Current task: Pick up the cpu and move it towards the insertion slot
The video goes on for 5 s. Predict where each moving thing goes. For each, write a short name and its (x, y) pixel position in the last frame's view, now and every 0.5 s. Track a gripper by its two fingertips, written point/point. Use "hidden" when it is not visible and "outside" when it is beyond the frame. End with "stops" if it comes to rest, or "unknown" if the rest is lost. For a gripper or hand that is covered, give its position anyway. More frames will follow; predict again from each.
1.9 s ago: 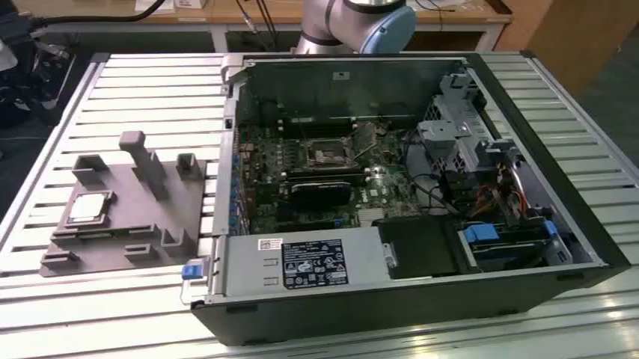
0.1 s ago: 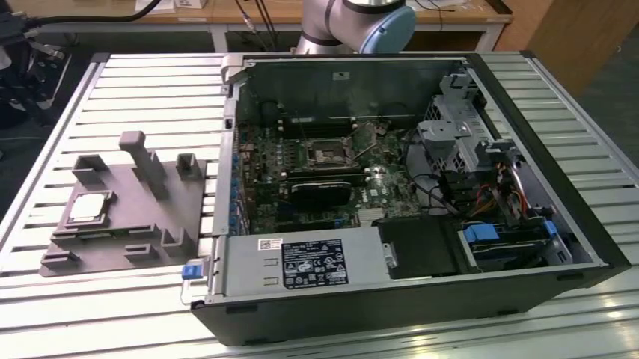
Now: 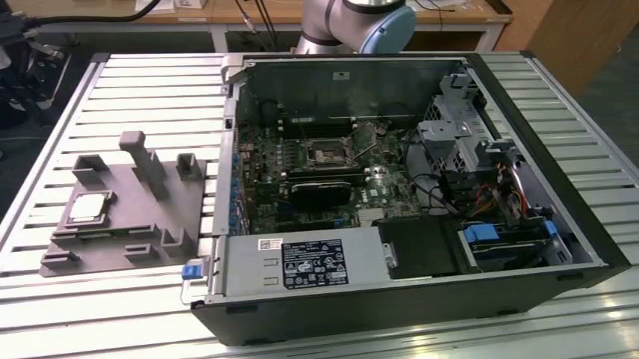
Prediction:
gripper: (59, 134)/(58, 134) (57, 134)/(57, 135) (56, 135)/(55, 135) (54, 135)/(54, 135) (51, 135)/(51, 135) (48, 135)/(47, 136) (44, 136)/(43, 136) (43, 137)/(43, 137) (45, 140)/(44, 140) stops

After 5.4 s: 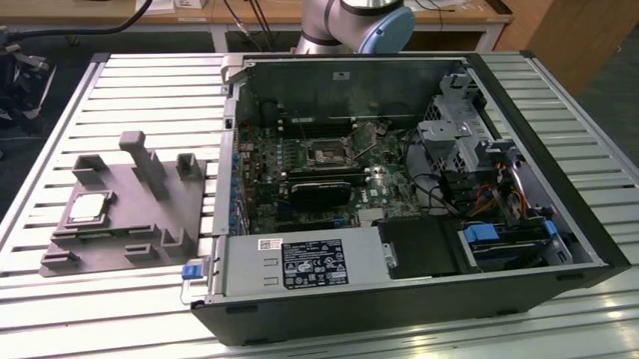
gripper: (47, 143)/(47, 143) (48, 144)/(47, 144) (48, 145)/(48, 145) (49, 147)/(49, 147) (51, 149)/(50, 149) (63, 151)/(42, 153) (72, 154)/(37, 156) (79, 158)/(35, 161) (82, 162)/(39, 165) (84, 166)/(41, 169) (86, 169)/(44, 172)

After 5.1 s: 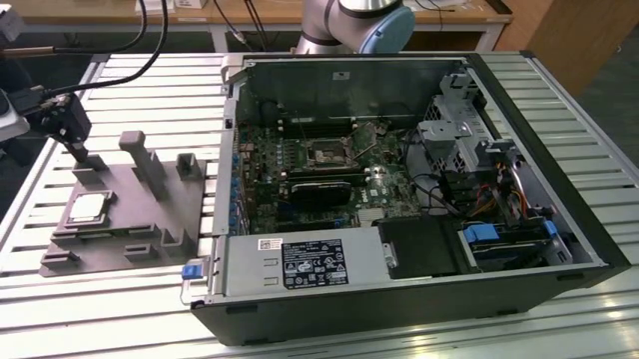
gripper: (88, 169)/(43, 173) (92, 172)/(42, 175) (95, 175)/(45, 179) (97, 178)/(47, 182) (100, 182)/(51, 186) (102, 185)/(53, 189) (103, 187)/(56, 191) (104, 188)/(57, 192) (106, 190)/(58, 194) (107, 192)/(61, 196) (109, 196)/(63, 200)

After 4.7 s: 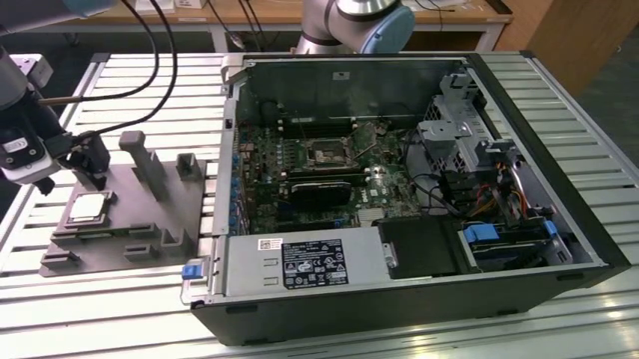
gripper: (108, 194)/(62, 198) (109, 198)/(63, 201) (110, 201)/(65, 205) (112, 203)/(67, 207) (113, 205)/(68, 209) (113, 206)/(69, 210) (114, 207)/(70, 211) (115, 208)/(71, 211) stops

